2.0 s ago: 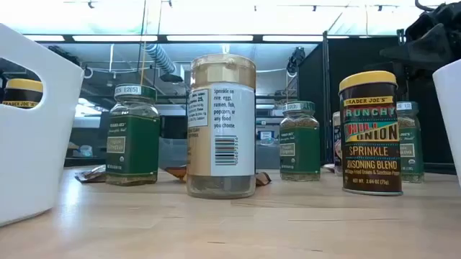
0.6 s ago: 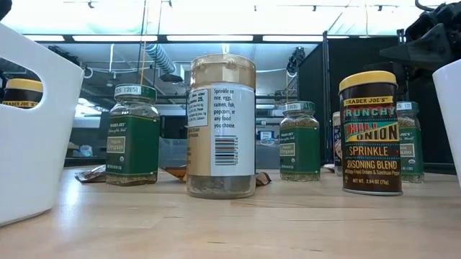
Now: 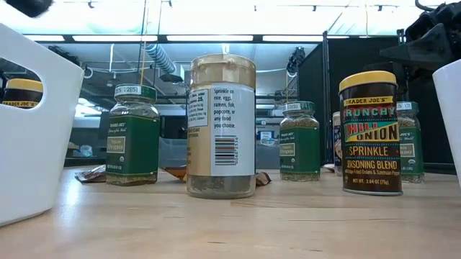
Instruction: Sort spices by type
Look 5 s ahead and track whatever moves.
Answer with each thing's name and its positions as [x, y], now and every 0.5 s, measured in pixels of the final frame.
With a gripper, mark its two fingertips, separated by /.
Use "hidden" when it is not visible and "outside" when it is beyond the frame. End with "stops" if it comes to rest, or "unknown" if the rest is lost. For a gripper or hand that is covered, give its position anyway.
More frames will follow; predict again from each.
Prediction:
robot's left gripper: outside outside outside outside [131, 26]/[136, 4] [137, 85]/[134, 84] [141, 82]/[137, 78] [140, 93]/[132, 90] [136, 111]/[128, 111] [140, 119]/[131, 117] [138, 126]/[130, 124]
robot's right gripper: [379, 57]/[364, 71] [362, 57]/[355, 68] [372, 5]/[361, 27] outside outside [363, 12]/[363, 19] [362, 12]/[362, 21] [363, 17]/[363, 25] stops

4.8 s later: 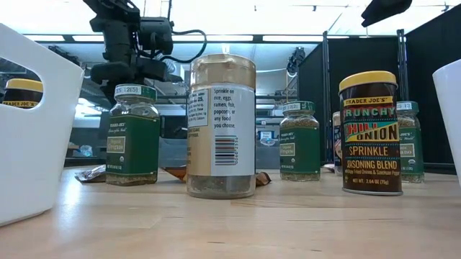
small-looking spice jar with tan lid: hidden hidden hidden [172, 100] [176, 124] [179, 144] stops
robot's left gripper: [138, 126]/[129, 125] [141, 119]/[137, 117] [164, 70]/[170, 67] [164, 95]/[172, 95] [177, 117]/[185, 117] [176, 127]/[185, 128] [175, 122]/[185, 123] [199, 69]/[203, 57] [211, 74]/[201, 61] [208, 104]/[194, 96] [208, 122]/[195, 117]

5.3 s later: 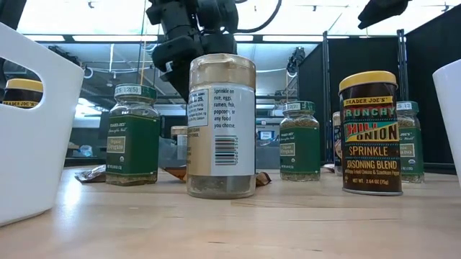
robot's left gripper: [212, 120]/[202, 116] [203, 130]/[196, 127] [213, 113]/[209, 109] [210, 68]/[211, 59] outside outside outside outside outside outside outside
robot's right gripper: [359, 20]/[359, 28] [359, 20]/[359, 28] [359, 20]/[359, 28] [359, 20]/[359, 28] [359, 20]/[359, 28] [359, 20]/[359, 28] [359, 20]/[359, 28] [358, 18]/[358, 26] [358, 18]/[358, 26] [356, 16]/[355, 24] [353, 47]/[350, 49]

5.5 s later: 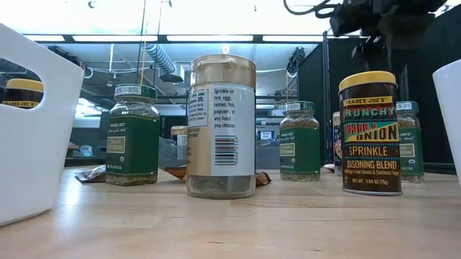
green oregano jar: [405, 142] [405, 142] [403, 142] [405, 132] hidden hidden hidden hidden hidden hidden hidden
robot's left gripper: outside outside outside outside outside [107, 4]/outside [112, 7]/outside [112, 7]/outside [110, 4]/outside [104, 21]/[93, 3] [66, 56]/[39, 30]
robot's right gripper: [399, 74]/[378, 90] [404, 99]/[383, 108] [405, 126]/[388, 129] [406, 111]/[392, 116] outside/[437, 8] outside outside outside outside outside/[430, 11] outside

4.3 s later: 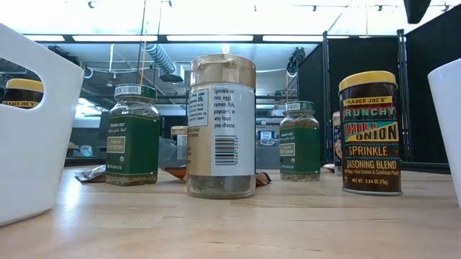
brown seasoning can with yellow lid: [19, 132] [19, 132] [19, 132] [19, 132] [19, 132] [19, 131] [30, 102] [55, 32] hidden hidden hidden
robot's left gripper: outside [80, 49]/[61, 28] [70, 57]/[40, 28] [70, 70]/[32, 48] [52, 92]/[5, 72] [50, 114]/[0, 101] [52, 111]/[17, 100] [73, 18]/outside outside outside outside
robot's right gripper: outside/[421, 19] outside outside outside/[428, 6] outside/[430, 14] outside/[430, 14] outside/[428, 15] outside/[416, 15] [443, 0]/[410, 15] outside/[414, 12] outside/[412, 10]

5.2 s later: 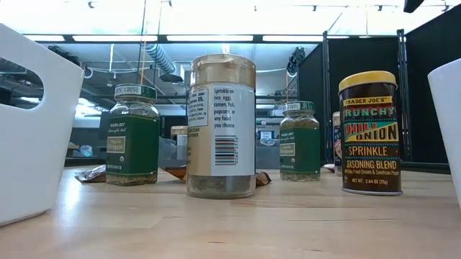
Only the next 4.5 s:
robot's left gripper: outside outside outside [15, 43]/outside [79, 24]/outside [89, 26]/outside [94, 34]/[54, 2] [112, 28]/outside [141, 3]/outside outside
robot's right gripper: outside/[412, 10] [451, 11]/[414, 21] [451, 11]/[414, 21] [397, 12]/[379, 14] outside/[356, 7] [349, 17]/[330, 46] [351, 18]/[334, 47] [360, 51]/[341, 66] [388, 7]/[382, 30] [395, 66]/[382, 90]

